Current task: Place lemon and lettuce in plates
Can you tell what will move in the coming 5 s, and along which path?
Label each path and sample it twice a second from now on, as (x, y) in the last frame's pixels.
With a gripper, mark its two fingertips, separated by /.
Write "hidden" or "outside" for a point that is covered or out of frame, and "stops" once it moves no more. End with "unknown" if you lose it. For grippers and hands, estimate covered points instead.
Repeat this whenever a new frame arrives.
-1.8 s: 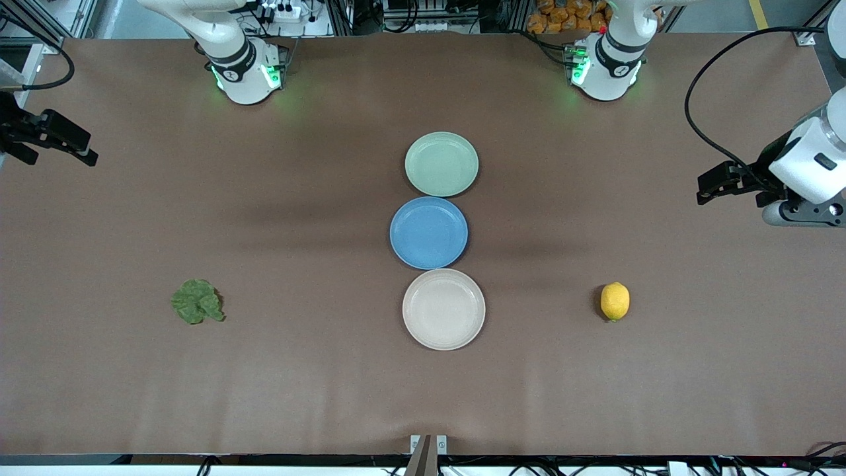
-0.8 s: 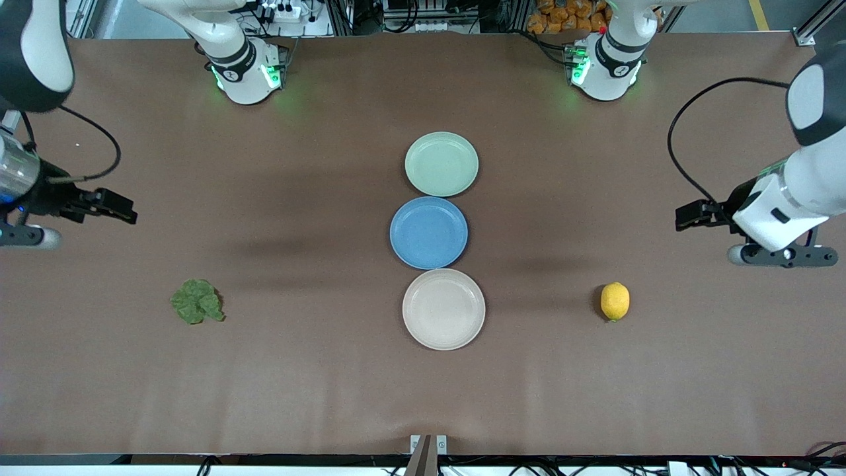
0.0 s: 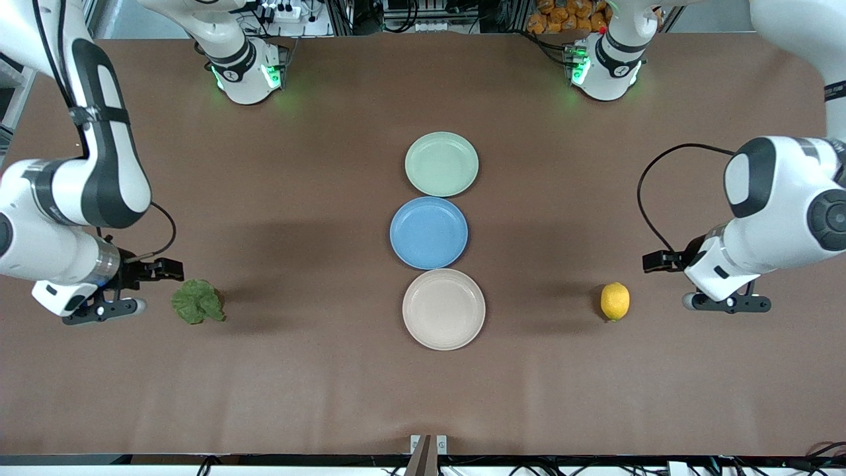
green lettuce leaf: (198, 301) (198, 301) (198, 301) (198, 301) (198, 301) (196, 301) (195, 300) (231, 281) (274, 258) (317, 235) (359, 207)
yellow lemon: (615, 301) (615, 301) (615, 301) (615, 301) (615, 301) (615, 301) (615, 301) (604, 303) (592, 304) (580, 305) (540, 304)
robot's left gripper: (645, 270)/(688, 271) (628, 281)/(668, 283) (614, 289)/(651, 291) (604, 298)/(640, 299) (595, 302)/(629, 304) (592, 304)/(626, 305) (596, 305)/(618, 307) (602, 308)/(624, 309) (601, 311)/(625, 314) (565, 312)/(590, 317) (518, 308)/(542, 314)
robot's right gripper: (141, 286)/(181, 278) (161, 305)/(199, 296) (177, 306)/(212, 297) (181, 309)/(216, 301) (182, 307)/(216, 299) (190, 307)/(207, 303) (199, 305)/(200, 305) (213, 295)/(214, 294) (253, 280)/(254, 279) (323, 235)/(324, 235) (380, 195)/(381, 195)

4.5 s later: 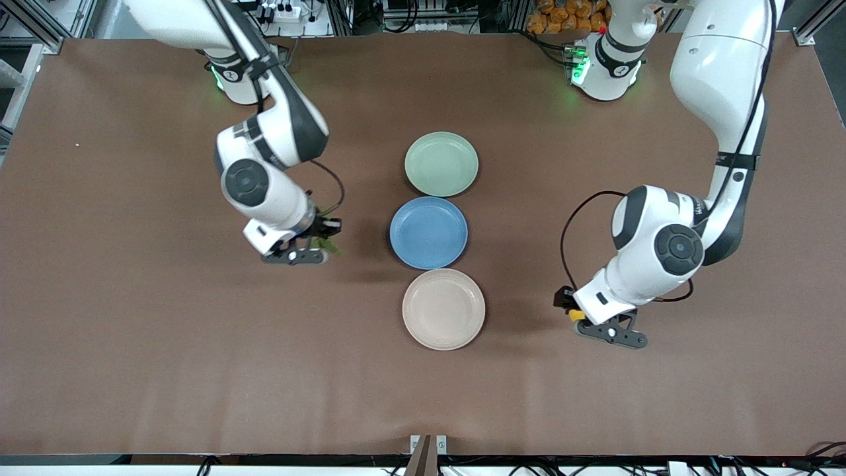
green lettuce leaf: (317, 235) (359, 207) (401, 179) (434, 161) (441, 165) stops
yellow lemon: (580, 305) (539, 304) (499, 303) (465, 302) (457, 302) stops
robot's left gripper: (565, 312)/(589, 317) (518, 308)/(542, 314) (476, 316)/(499, 321) (448, 309)/(470, 313) (442, 307)/(463, 312) (441, 307)/(462, 311) (435, 304)/(468, 311) (446, 314)/(481, 319) (490, 317)/(527, 319) (572, 323)/(611, 327) (625, 324)/(663, 328)
robot's right gripper: (323, 235)/(325, 235) (380, 195)/(382, 195) (407, 169)/(409, 170) (432, 159)/(435, 160) (440, 160)/(449, 163) (430, 159)/(459, 171) (397, 198)/(428, 210) (356, 231)/(389, 242) (295, 261)/(328, 272) (219, 284)/(253, 291) (186, 286)/(221, 290)

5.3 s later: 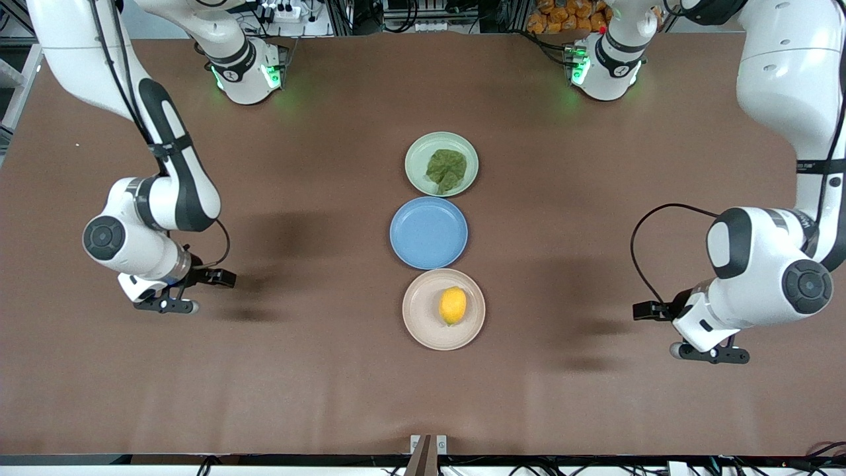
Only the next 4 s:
robot's left gripper: (636, 317)/(675, 320) (649, 292)/(690, 295) (634, 253)/(678, 256) (651, 219)/(700, 223) (682, 190)/(734, 194) (710, 158)/(767, 163) (712, 160)/(769, 165) (711, 167)/(768, 172) (712, 170)/(768, 174)
robot's right gripper: (196, 281)/(231, 284) (192, 246)/(228, 246) (181, 226)/(218, 231) (115, 212)/(157, 220) (60, 196)/(113, 200) (49, 175)/(103, 177) (56, 167)/(109, 169) (47, 166)/(101, 166) (45, 166)/(100, 166)

